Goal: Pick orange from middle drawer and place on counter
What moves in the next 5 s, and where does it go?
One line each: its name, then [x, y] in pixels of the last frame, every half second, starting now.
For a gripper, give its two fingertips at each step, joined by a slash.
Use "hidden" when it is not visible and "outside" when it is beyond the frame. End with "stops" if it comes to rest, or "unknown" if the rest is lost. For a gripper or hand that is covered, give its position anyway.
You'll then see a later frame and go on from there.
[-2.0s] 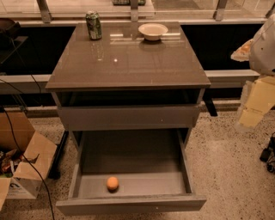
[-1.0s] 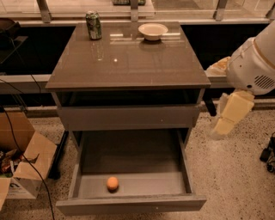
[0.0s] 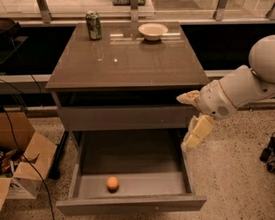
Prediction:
robot gripper: [177, 98]/[183, 150] [170, 103]/[175, 152] [153, 114]/[153, 160] [143, 130]/[137, 169] [140, 135]/[131, 172] [135, 147]/[126, 183] [129, 153]/[119, 189] [127, 157]/[115, 191] [125, 160]/[112, 192] [122, 162]/[110, 192] [119, 165]/[108, 188]

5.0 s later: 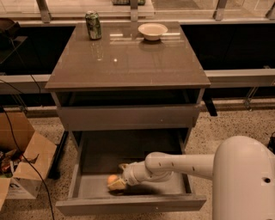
orange: [113, 181] [112, 181] [119, 171] [129, 156] [140, 142] [142, 115] [144, 89] [140, 77] [137, 75] [139, 65] [144, 58]
robot gripper: [119, 165]/[108, 188] [115, 172]/[107, 188] [120, 164]/[114, 179] [129, 149]/[124, 165] [138, 134]/[135, 151] [140, 108]/[137, 125] [142, 81]/[140, 99] [138, 69]/[136, 88] [135, 67]/[133, 85] [138, 58]/[135, 74] [143, 51]/[138, 66]

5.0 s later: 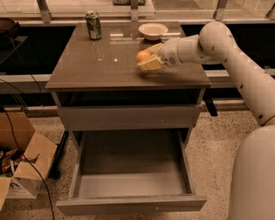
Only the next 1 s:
orange: [144, 58] [149, 57] [149, 60]
robot gripper: [143, 51]/[138, 66] [150, 49]/[142, 65] [156, 48]/[141, 71]

